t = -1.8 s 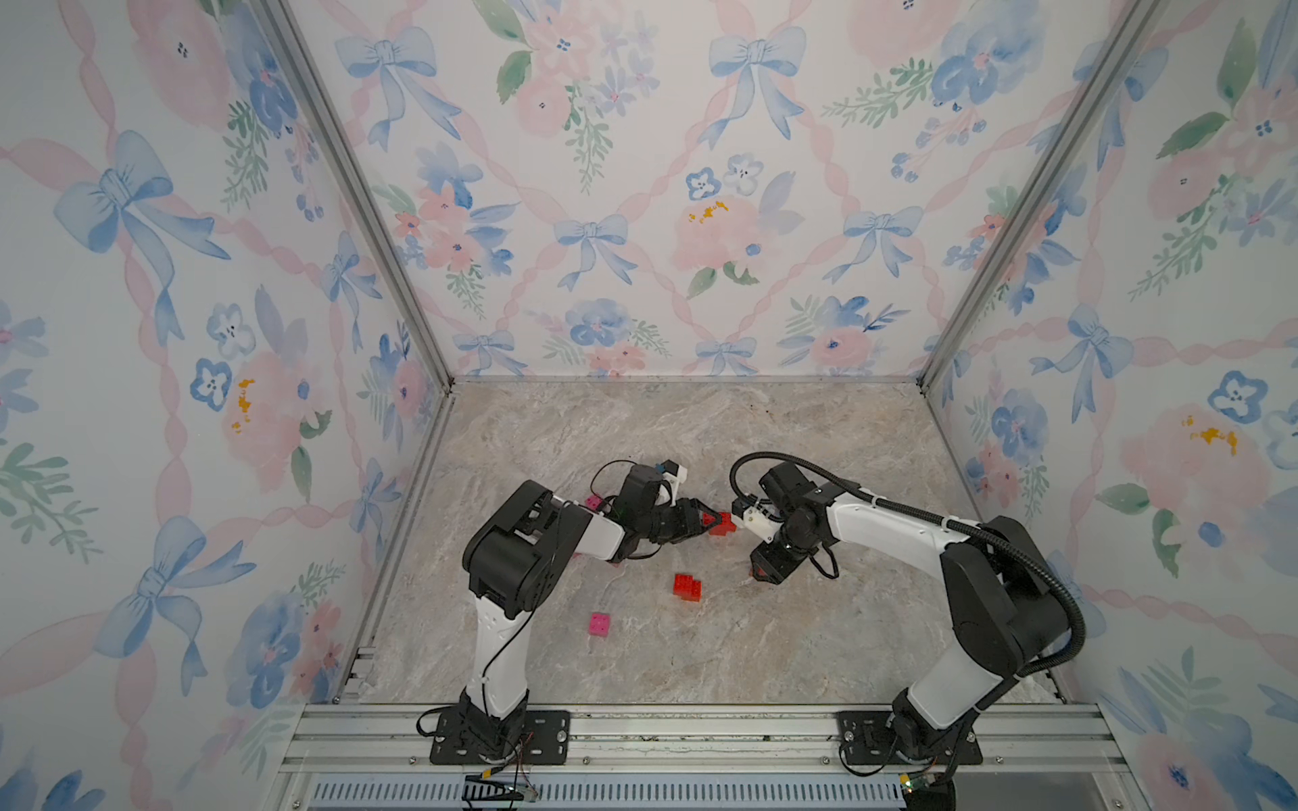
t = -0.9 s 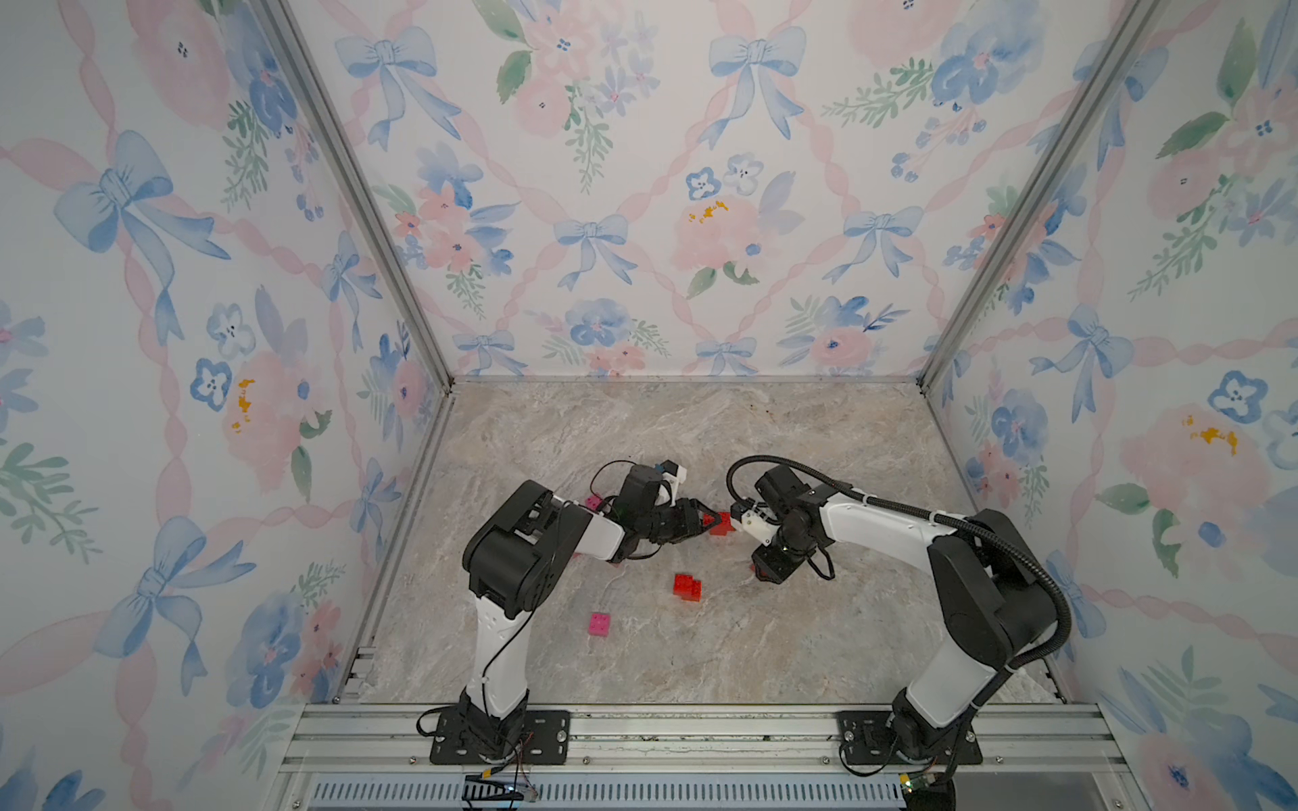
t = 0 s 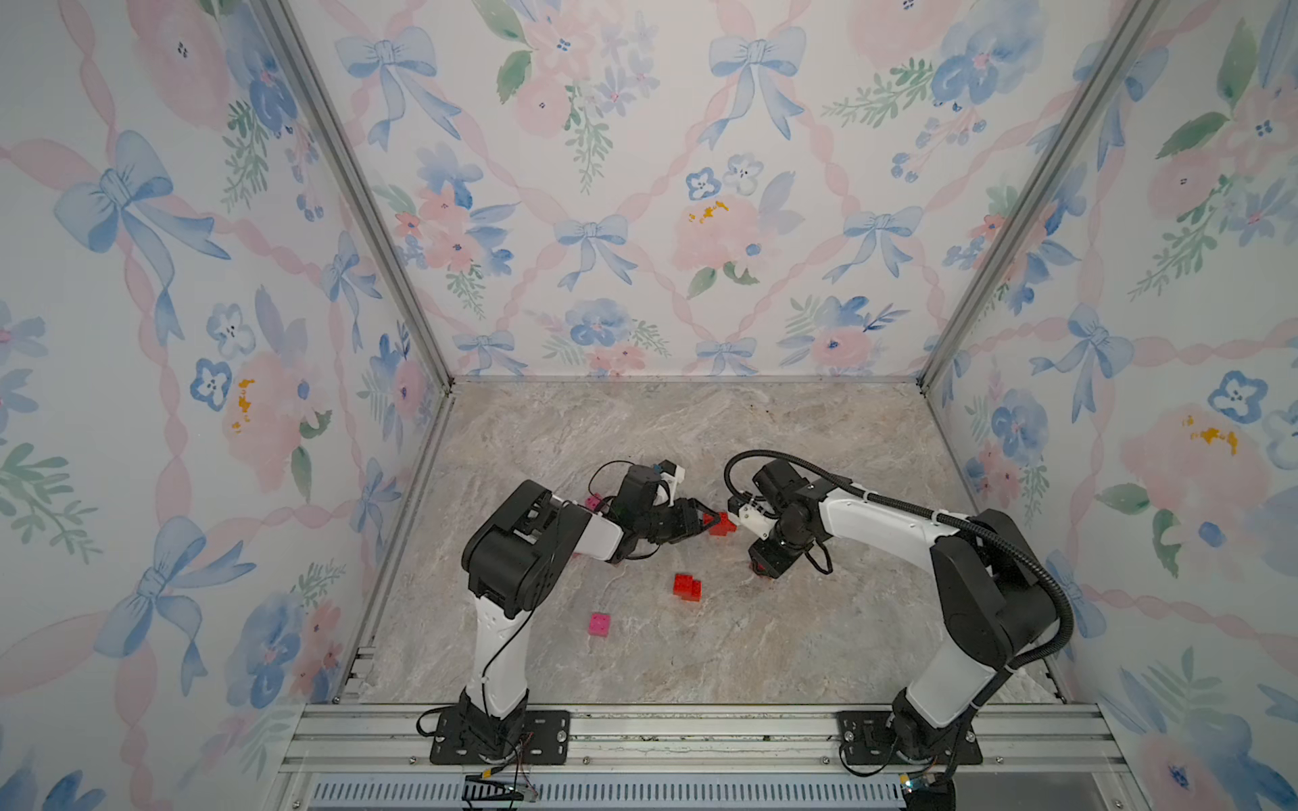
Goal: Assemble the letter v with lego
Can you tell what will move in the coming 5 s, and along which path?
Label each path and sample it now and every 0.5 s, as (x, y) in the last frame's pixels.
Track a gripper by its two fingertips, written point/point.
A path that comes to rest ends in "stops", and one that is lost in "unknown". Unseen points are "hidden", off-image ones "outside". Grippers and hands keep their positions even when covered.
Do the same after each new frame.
small red lego brick: (760, 568) (760, 568) (762, 564) (758, 544) (752, 519) (746, 515) stops
robot's right gripper: (756, 572)/(769, 559) (755, 572)/(768, 560) (758, 572)/(768, 562) (754, 537)/(760, 524) (754, 526)/(757, 512) (745, 522)/(747, 508) (738, 522)/(739, 508) stops

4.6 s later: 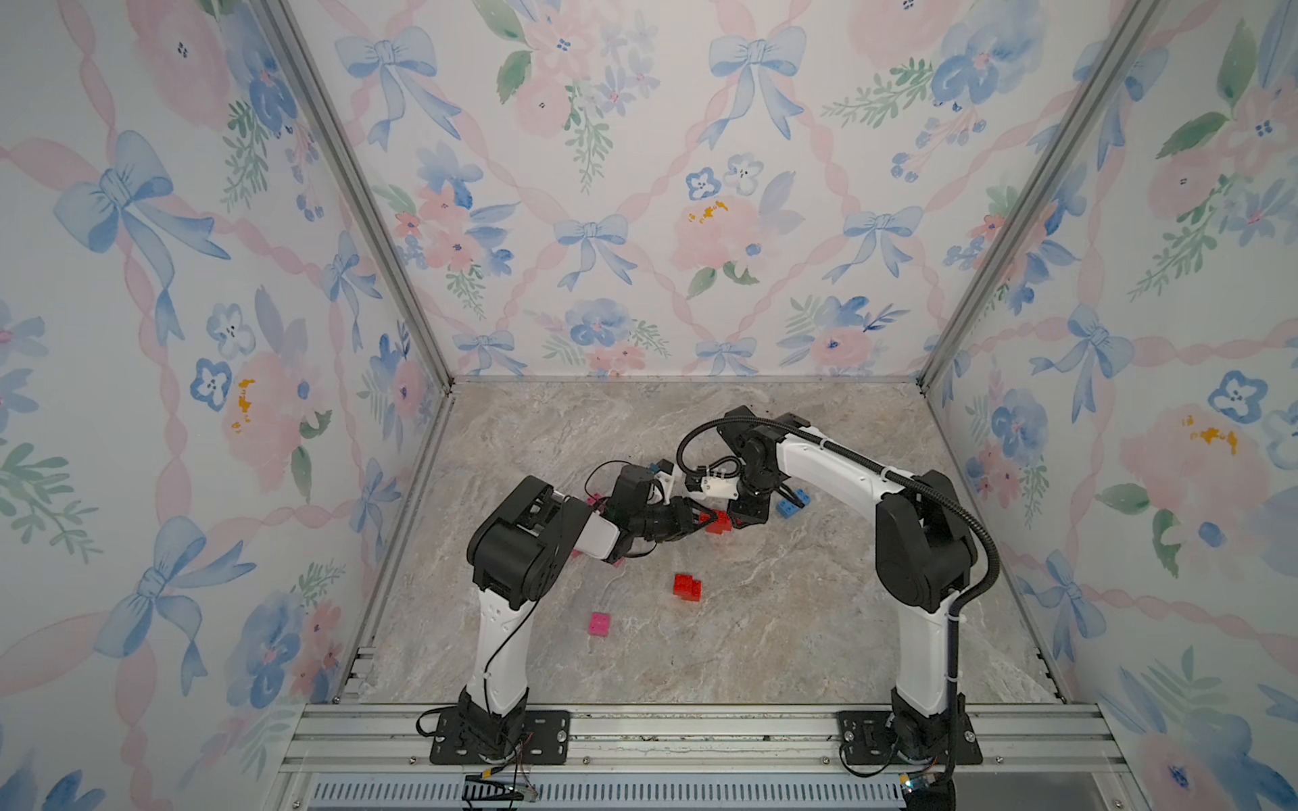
robot's left gripper: (705, 523)/(715, 518) (705, 523)/(715, 519) (705, 523)/(715, 518) (703, 524)/(714, 518) (702, 526)/(714, 518) (700, 528)/(713, 519) (697, 530)/(713, 519) (683, 518)/(701, 508) (673, 564)/(686, 561) (665, 585)/(683, 582) (673, 582)/(706, 597)
robot's right gripper: (737, 526)/(738, 512) (735, 527)/(737, 513) (732, 532)/(742, 500) (746, 499)/(781, 505) (718, 502)/(744, 515) (714, 510)/(734, 520) stops

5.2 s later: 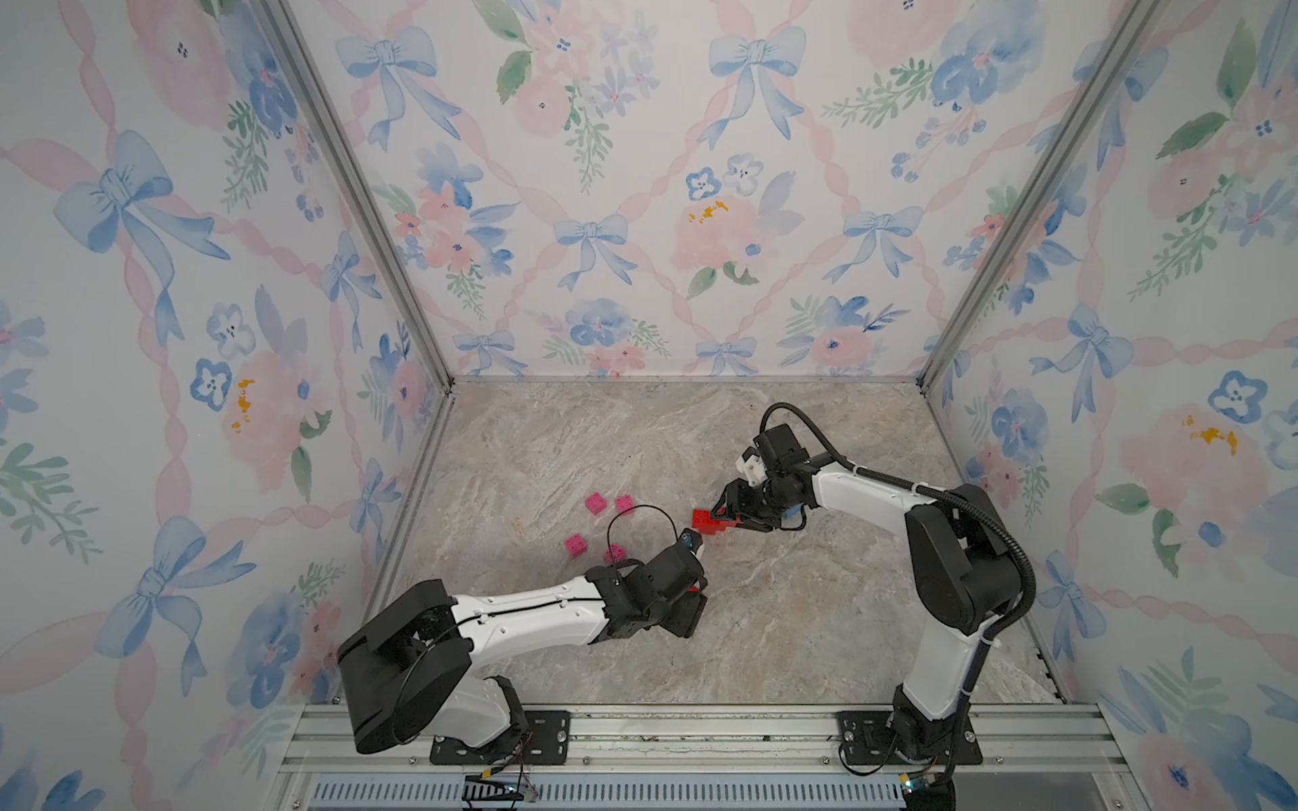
stepped red lego piece: (692, 592) hidden hidden hidden hidden (685, 554) (686, 534) (688, 510) (693, 516) stops
robot's left gripper: (668, 588)/(701, 607) (672, 589)/(697, 606) (677, 592)/(700, 607) (680, 594)/(698, 606) (678, 594)/(696, 605) (674, 583)/(689, 591) (681, 517)/(695, 527) (676, 511)/(685, 525) stops

